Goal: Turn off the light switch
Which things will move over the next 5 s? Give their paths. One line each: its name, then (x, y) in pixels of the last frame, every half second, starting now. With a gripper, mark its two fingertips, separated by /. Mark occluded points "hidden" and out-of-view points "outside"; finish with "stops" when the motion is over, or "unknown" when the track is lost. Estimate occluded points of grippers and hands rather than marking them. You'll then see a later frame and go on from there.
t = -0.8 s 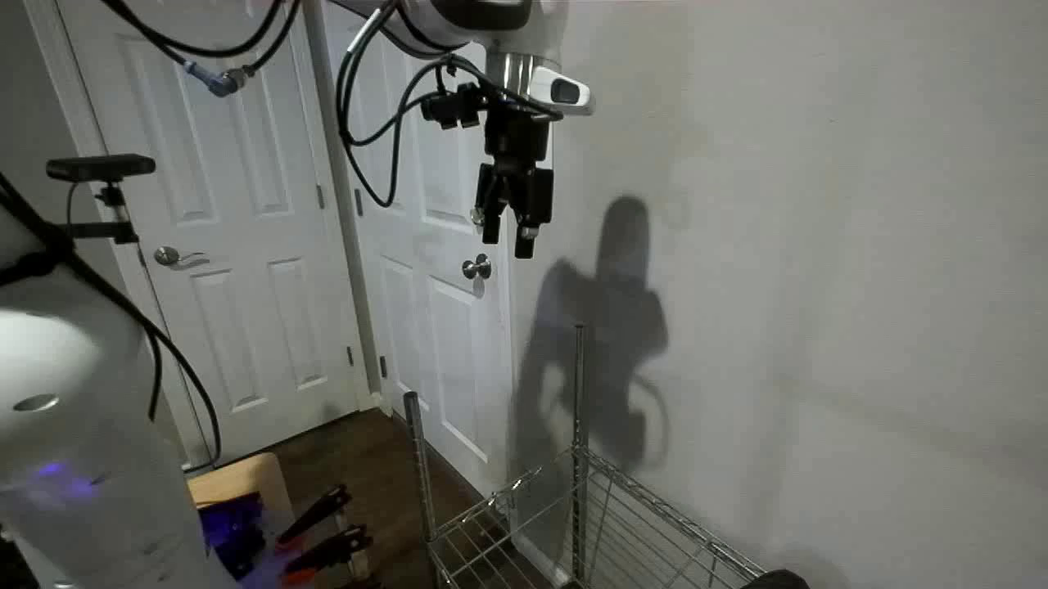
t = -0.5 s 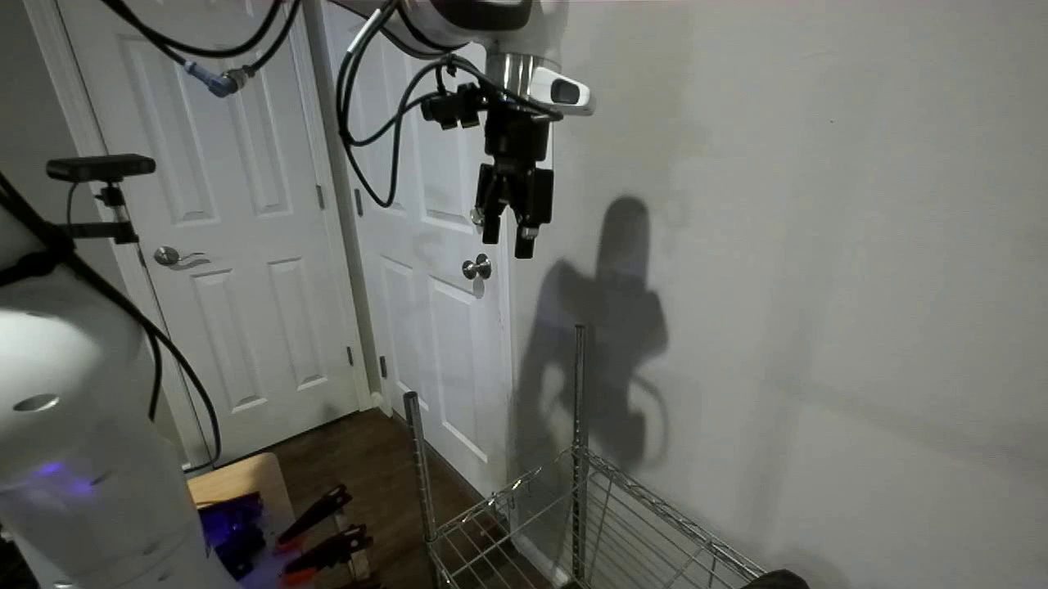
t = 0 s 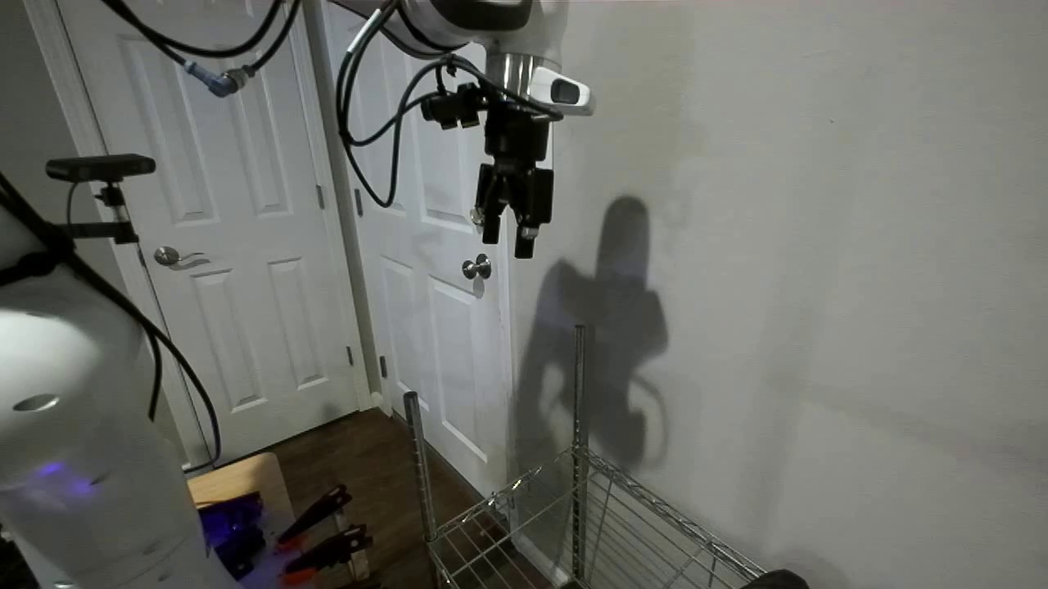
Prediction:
gripper: (521, 258)/(492, 246) (519, 256)/(489, 245) (514, 225)/(481, 222) (528, 203)/(494, 202) (528, 203)/(495, 202) (523, 195)/(490, 194) (531, 179)/(499, 177) (526, 173)/(509, 172) (517, 161)/(516, 161) (519, 152)/(519, 152) (524, 143)/(524, 143)

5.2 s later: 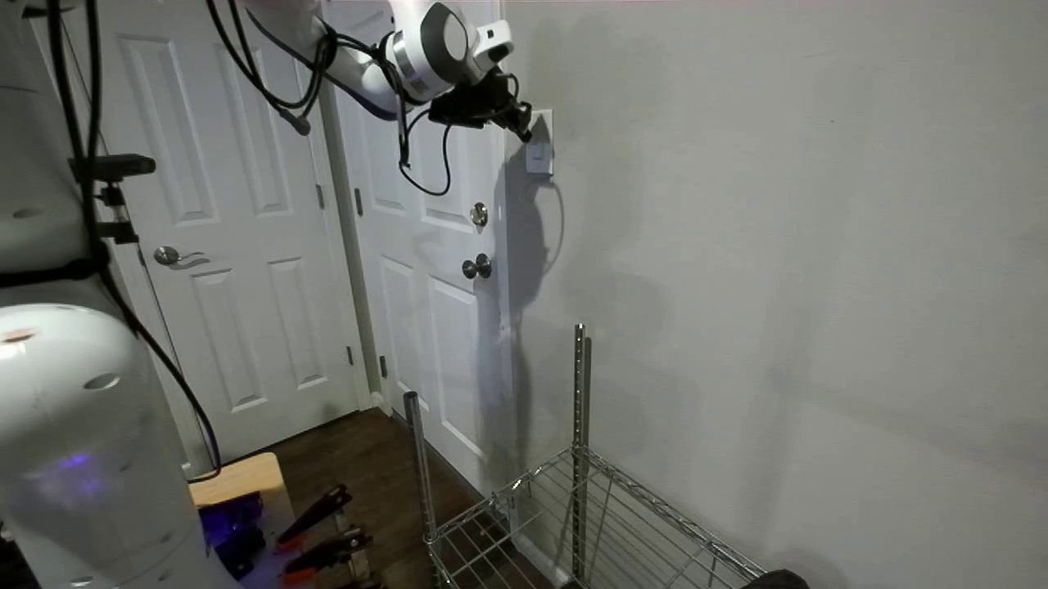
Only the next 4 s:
gripper: (528, 139)/(528, 139) (530, 139)/(530, 139) (532, 144)/(532, 144) (537, 123)/(537, 123) (541, 137)/(541, 137) (535, 150)/(535, 150) (533, 158)/(533, 158) (535, 160)/(535, 160) (524, 165)/(524, 165)

